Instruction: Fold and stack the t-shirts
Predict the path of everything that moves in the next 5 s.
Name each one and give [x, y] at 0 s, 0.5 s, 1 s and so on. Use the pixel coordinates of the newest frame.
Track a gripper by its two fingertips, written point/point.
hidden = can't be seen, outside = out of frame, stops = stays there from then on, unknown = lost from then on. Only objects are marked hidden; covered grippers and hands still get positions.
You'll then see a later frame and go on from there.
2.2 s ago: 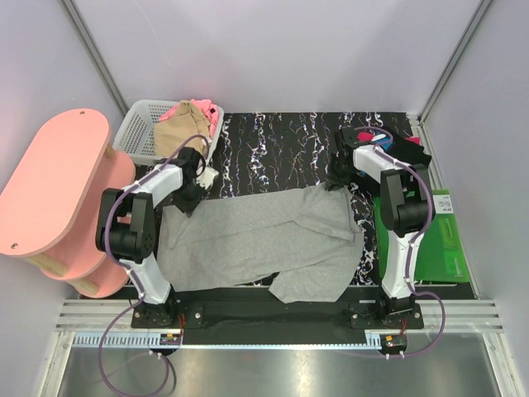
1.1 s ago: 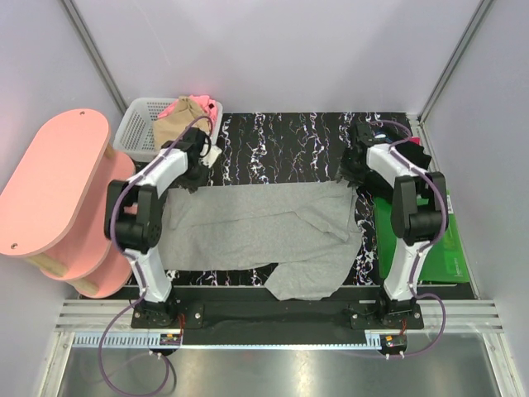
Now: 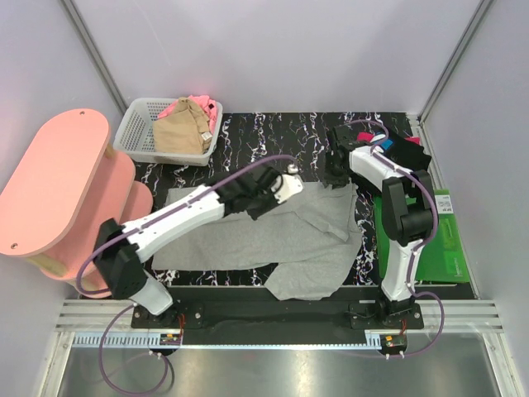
robot's left gripper: [260, 203]/[262, 209] [293, 209]/[295, 215] [309, 222]/[312, 238] [311, 217]/[314, 233] [321, 211]/[324, 227] [316, 218]/[319, 234] [319, 210]/[321, 222] [318, 219]/[318, 219] [318, 204]/[320, 214] [308, 221]/[310, 232] [311, 212]/[314, 222]

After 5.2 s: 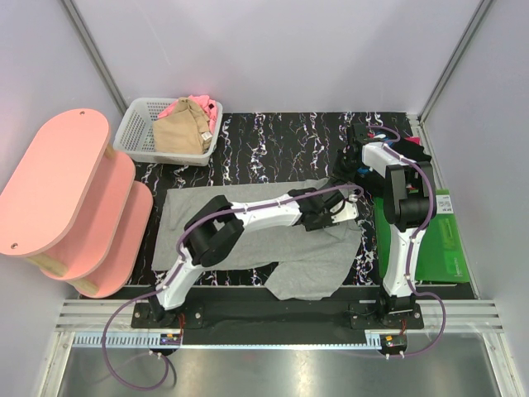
robot's left gripper: [311, 213]/[313, 223] [314, 210]/[314, 212] [307, 208]/[309, 214] [308, 219]/[310, 229] [316, 211]/[317, 218] [313, 213]/[315, 218] [311, 214]/[311, 214] [315, 204]/[315, 204] [300, 221]/[302, 231] [312, 222]/[314, 234] [268, 189]/[274, 197]

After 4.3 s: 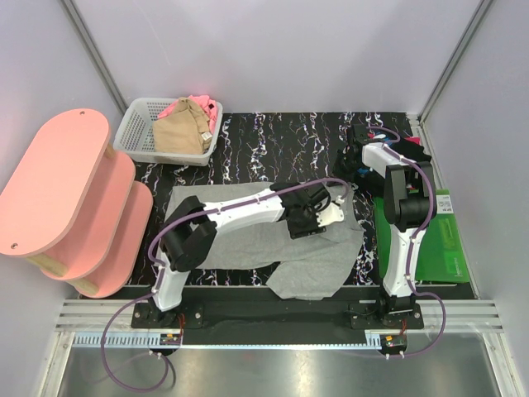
gray t-shirt: [269, 230] [269, 230] [269, 230] [267, 230] [260, 229] [261, 222] stops
robot's left gripper: [299, 225]/[302, 237] [308, 197]/[313, 207] [205, 206]/[212, 212] [181, 222]/[188, 227] [174, 215]/[181, 219] [198, 198]/[205, 202] [174, 211]/[183, 216] [176, 210]/[183, 215] [166, 205]/[174, 209] [163, 193]/[171, 197] [168, 190]/[176, 195]
robot's right gripper: [328, 185]/[329, 185] [328, 185]/[329, 185] [328, 182]/[329, 182] [332, 187]/[332, 187] [334, 190]/[334, 190] [328, 167]/[329, 168] [313, 190]/[317, 190] [314, 214]/[317, 214] [328, 215]/[329, 215] [346, 219]/[350, 221] [348, 229]/[352, 230]

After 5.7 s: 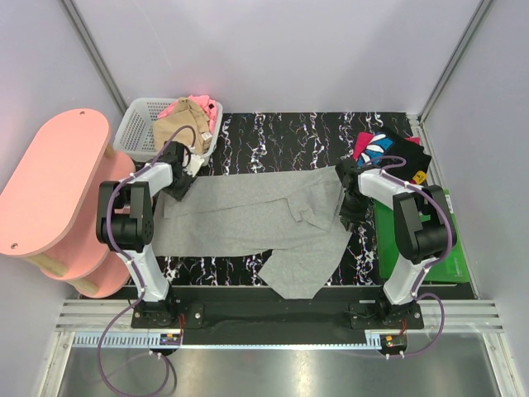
robot's left gripper: [171, 194]/[178, 199] [161, 195]/[168, 200] [162, 189]/[170, 194] [177, 197]/[186, 203] [188, 199]/[196, 205] [190, 204]/[198, 210] [190, 211]/[198, 217] [189, 218]/[197, 223] [187, 222]/[195, 228] [185, 233]/[193, 239] [182, 240]/[189, 247]
robot's right gripper: [349, 229]/[352, 230] [349, 229]/[351, 230] [349, 229]/[351, 229] [333, 183]/[339, 185] [311, 225]/[317, 226] [311, 228]/[320, 228] [309, 224]/[316, 222] [304, 229]/[312, 224] [304, 227]/[311, 222] [303, 225]/[311, 221] [299, 223]/[307, 219]

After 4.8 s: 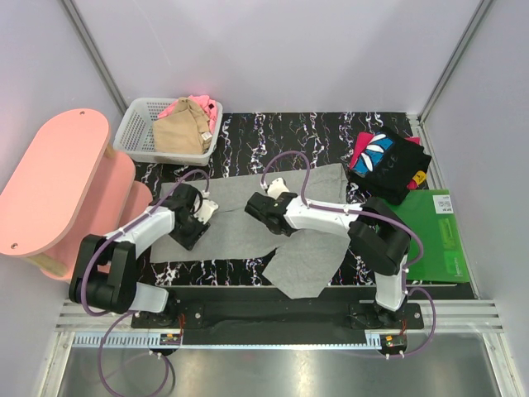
robot's right gripper: [298, 223]/[307, 220] [308, 217]/[317, 215] [307, 221]/[315, 219] [307, 224]/[315, 222] [308, 222]/[315, 219] [311, 219]/[317, 216] [313, 216]/[313, 216] [315, 216]/[315, 216] [315, 214]/[315, 214] [320, 226]/[320, 226] [309, 193]/[325, 191]

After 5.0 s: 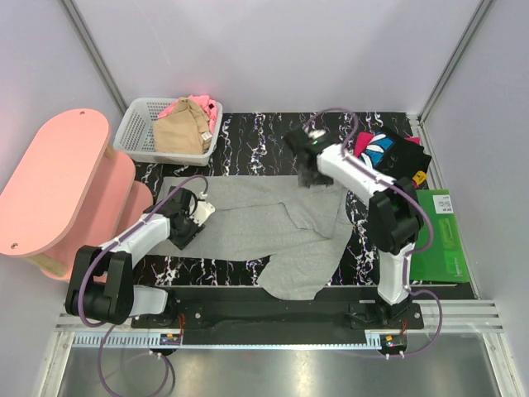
robot's left gripper: [176, 237]/[183, 245] [166, 237]/[175, 245] [172, 209]/[181, 214] [167, 208]/[175, 213] [175, 210]/[184, 215] [178, 215]/[187, 220] [167, 224]/[176, 230] [167, 229]/[176, 235] [166, 239]/[174, 246] [164, 247]/[173, 254] [166, 252]/[175, 260]
robot's right gripper: [311, 186]/[327, 185] [318, 181]/[328, 183] [319, 181]/[327, 182] [319, 181]/[326, 183] [318, 172]/[325, 174] [313, 167]/[326, 169] [315, 241]/[324, 242] [317, 245]/[321, 246] [321, 246]/[327, 247] [324, 245]/[334, 247] [323, 261]/[334, 262]

